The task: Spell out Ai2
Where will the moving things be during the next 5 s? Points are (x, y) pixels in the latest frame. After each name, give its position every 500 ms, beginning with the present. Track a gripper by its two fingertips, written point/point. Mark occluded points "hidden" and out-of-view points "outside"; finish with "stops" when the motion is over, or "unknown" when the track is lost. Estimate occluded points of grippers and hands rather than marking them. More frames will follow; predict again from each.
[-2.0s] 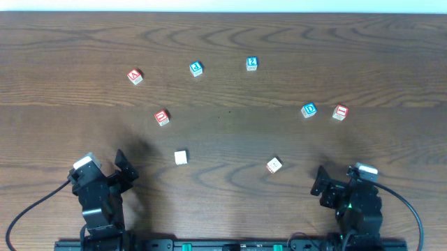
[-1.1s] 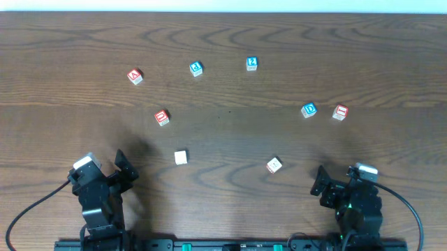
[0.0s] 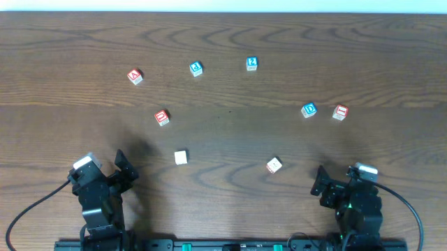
right gripper: (321, 166)/(351, 167) (321, 166)/(351, 167) (321, 166)/(351, 167) (321, 165)/(351, 167) (327, 148)/(360, 155) (327, 139)/(362, 147) (332, 125)/(367, 132) (333, 93)/(367, 94) (334, 80)/(353, 63) (334, 80)/(350, 60) (335, 115)/(326, 85)

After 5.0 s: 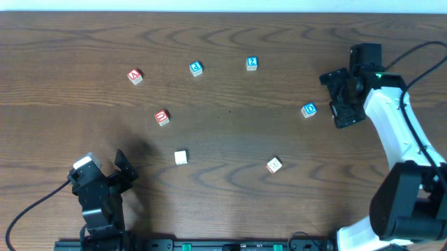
red letter I block: hidden hidden (340, 112) (340, 112) (340, 112) (340, 112) (340, 113) (340, 113) (342, 106) (336, 75) (328, 47)
right gripper: (335, 115)/(325, 85) (333, 117)/(338, 89) (347, 119)/(354, 93) (345, 116)/(349, 93) (342, 118)/(346, 96) (340, 120)/(345, 99) (340, 120)/(344, 103) (341, 118)/(344, 107) (343, 111)/(345, 101) (338, 79)/(335, 70) (306, 61)/(302, 51)

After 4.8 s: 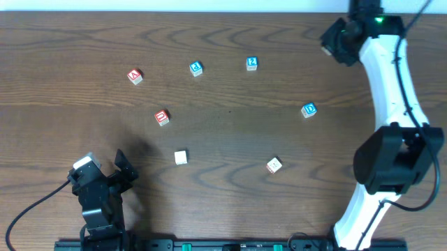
red letter I block: (328, 47) hidden hidden (232, 101) (230, 105) (230, 109) stops
right gripper: (332, 52)/(325, 44) (267, 73)/(267, 63) (251, 88)/(245, 83) (238, 100)/(227, 100) (236, 104)/(224, 104) (236, 109)/(225, 109) (236, 108)/(225, 108) (236, 108)/(224, 108) (239, 108)/(222, 108) (240, 94)/(222, 93) (243, 75)/(224, 74)

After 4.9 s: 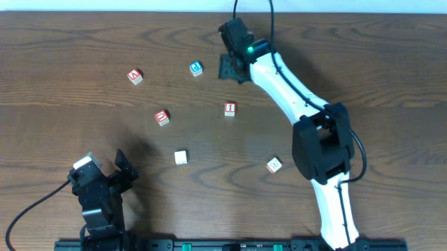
blue number 2 block: hidden hidden hidden (251, 63) hidden hidden hidden hidden hidden (248, 73) hidden
right gripper: (242, 76)/(223, 75) (248, 72)/(229, 71) (255, 67)/(236, 67) (261, 63)/(242, 63) (261, 64)/(243, 64) (261, 65)/(243, 65) (260, 65)/(244, 65) (257, 65)/(246, 65) (260, 57)/(249, 57) (252, 73)/(241, 73) (248, 86)/(236, 85)

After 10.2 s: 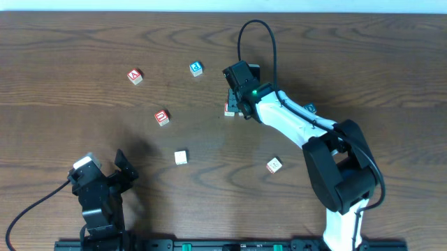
right gripper: (249, 104)/(234, 103) (257, 106)/(242, 105) (257, 108)/(245, 106) (253, 109)/(245, 107) (249, 109)/(245, 107) (247, 109)/(242, 107) (247, 109)/(242, 107) (247, 109)/(242, 107) (247, 108)/(242, 107) (248, 107)/(243, 106) (276, 94)/(272, 94)

